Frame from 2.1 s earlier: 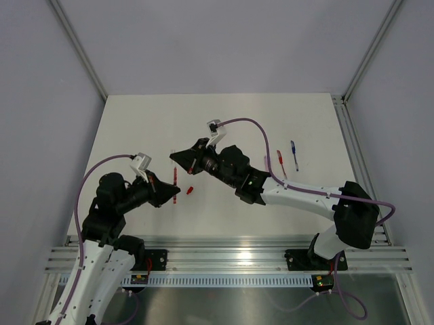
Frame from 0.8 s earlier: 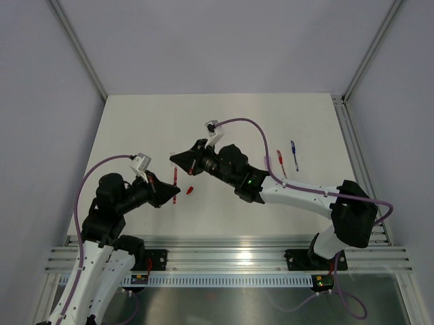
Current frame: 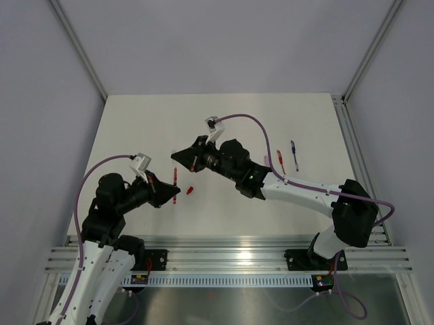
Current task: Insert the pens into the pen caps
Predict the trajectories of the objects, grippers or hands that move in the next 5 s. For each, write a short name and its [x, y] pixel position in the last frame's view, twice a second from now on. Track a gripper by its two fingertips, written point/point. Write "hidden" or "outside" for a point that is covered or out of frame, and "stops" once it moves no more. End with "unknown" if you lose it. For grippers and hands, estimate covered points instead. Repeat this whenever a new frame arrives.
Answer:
red pen: [175, 185] [175, 185] [175, 186] [176, 186] [178, 190] [181, 198] [182, 200] [185, 198] [198, 182] [221, 176] [246, 175]
clear pen cap: [174, 156] [174, 160] [174, 163] [176, 165] [179, 170] [184, 177] [184, 179] [187, 177] [199, 162] hidden hidden
robot's left gripper: [178, 188]/[179, 188] [178, 188]/[179, 188] [178, 188]/[179, 189] [179, 189]/[180, 189] [181, 189]/[181, 190] [184, 199]/[184, 199] [186, 201]/[187, 201] [187, 200]/[188, 200] [185, 188]/[190, 190] [177, 186]/[190, 193] [175, 187]/[189, 195]
robot's right gripper: [174, 155]/[174, 155] [176, 158]/[176, 158] [174, 162]/[174, 162] [176, 165]/[176, 165] [178, 168]/[178, 168] [184, 179]/[184, 179] [182, 182]/[182, 182] [186, 181]/[186, 181] [197, 167]/[197, 167] [248, 146]/[248, 146] [260, 157]/[260, 157]

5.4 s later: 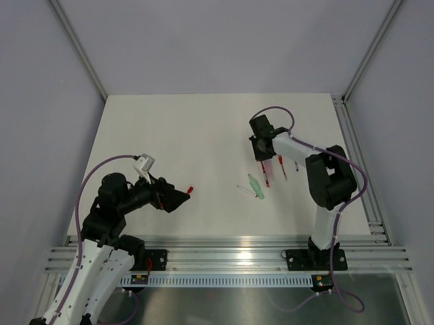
white pen with red tip: [247, 191] [247, 191] [247, 191] [239, 189] [215, 182] [189, 175] [179, 183] [176, 183] [165, 179] [157, 176] [157, 178]
robot's left gripper: [174, 186]/[189, 194] [173, 186]/[188, 193] [170, 184]/[186, 190] [170, 184]/[185, 190] [174, 186]/[188, 192] [179, 187]/[187, 191] [182, 189]/[184, 190] [180, 189]/[181, 189] [167, 179]/[168, 179] [159, 180]/[160, 180] [160, 181]/[161, 181]
robot's right gripper: [261, 159]/[262, 159] [257, 159]/[261, 158] [243, 189]/[251, 186] [239, 191]/[242, 190] [225, 186]/[225, 186] [188, 172]/[188, 172] [179, 180]/[179, 180] [179, 183]/[190, 180] [190, 190]/[200, 189] [186, 189]/[196, 188] [187, 189]/[195, 189]

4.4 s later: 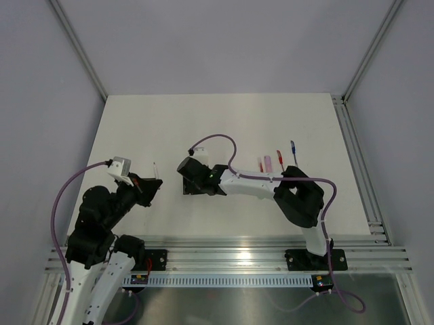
red pen cap: hidden hidden hidden hidden [207, 188] hidden hidden [192, 156] [181, 165] stops
white pen with red tip: [157, 176] [157, 177] [158, 178] [159, 178] [161, 179] [165, 180] [173, 183] [181, 187] stops
robot's left gripper: [160, 179]/[160, 179] [160, 181]/[160, 181] [161, 181]/[161, 182] [162, 182]/[163, 182] [164, 182]/[165, 183] [165, 182]/[165, 183] [178, 188]/[179, 188] [184, 191]/[184, 192] stops
robot's right gripper: [186, 189]/[196, 188] [185, 188]/[195, 188] [192, 188]/[194, 188] [203, 188]/[207, 187] [205, 185]/[209, 184] [206, 184]/[207, 183] [214, 178]/[215, 178] [192, 151]/[193, 151] [181, 160]/[182, 160] stops

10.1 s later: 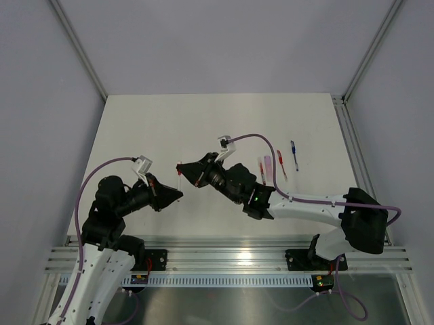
red pen cap: [179, 171] [182, 169] [183, 170] [183, 172] [184, 173] [188, 177] [190, 183] [187, 186] [191, 186] [209, 178] [227, 169]
white pen with red tip: [179, 186] [182, 185] [183, 186] [184, 187] [184, 188] [188, 191] [188, 197] [188, 201] [191, 201] [208, 191] [226, 182]
robot's left gripper: [181, 191]/[182, 191] [184, 190]/[185, 190] [186, 191]/[186, 191] [187, 189]/[188, 189] [187, 190]/[187, 191] [190, 195]/[190, 195] [190, 199]/[191, 199] [190, 201]/[191, 201] [191, 200]/[191, 200] [187, 191]/[188, 191] [182, 188]/[187, 190]
robot's right gripper: [179, 166]/[180, 166] [182, 164]/[182, 164] [183, 165]/[184, 165] [182, 166]/[183, 166] [183, 170]/[183, 170] [187, 177]/[188, 177] [189, 183]/[190, 183] [185, 189]/[186, 188] [188, 189]/[189, 189] [197, 176]/[198, 176] [222, 168]/[223, 168]

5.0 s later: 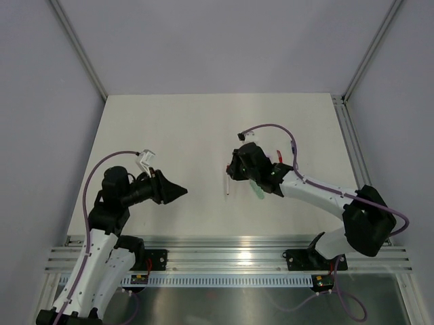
red pen cap: [229, 169] hidden hidden [241, 169] [241, 169] [241, 169] [241, 169] [241, 169] hidden hidden hidden
white pen with red tip: [228, 181] [236, 180] [243, 178] [243, 179] [243, 179] [243, 179] [243, 179] [243, 179] hidden hidden hidden
green highlighter: [256, 186] [256, 186] [256, 186] [256, 186] [256, 186] [256, 186] [254, 181] [245, 178] [217, 184] [206, 189] [206, 188]
robot's left gripper: [181, 187]/[187, 189] [177, 185]/[185, 189] [176, 185]/[186, 189] [175, 185]/[185, 189] [175, 185]/[185, 189] [175, 185]/[185, 189] [175, 185]/[186, 189] [176, 185]/[186, 189] [189, 190]/[197, 193] [193, 185]/[201, 190] [199, 191]/[207, 197]
robot's right gripper: [229, 170]/[230, 170] [243, 168]/[244, 168] [238, 168]/[247, 167] [254, 184]/[264, 184] [254, 196]/[265, 195] [254, 193]/[260, 193] [254, 188]/[259, 188] [248, 187]/[253, 187] [220, 198]/[223, 197] [209, 203]/[212, 202] [210, 203]/[213, 202]

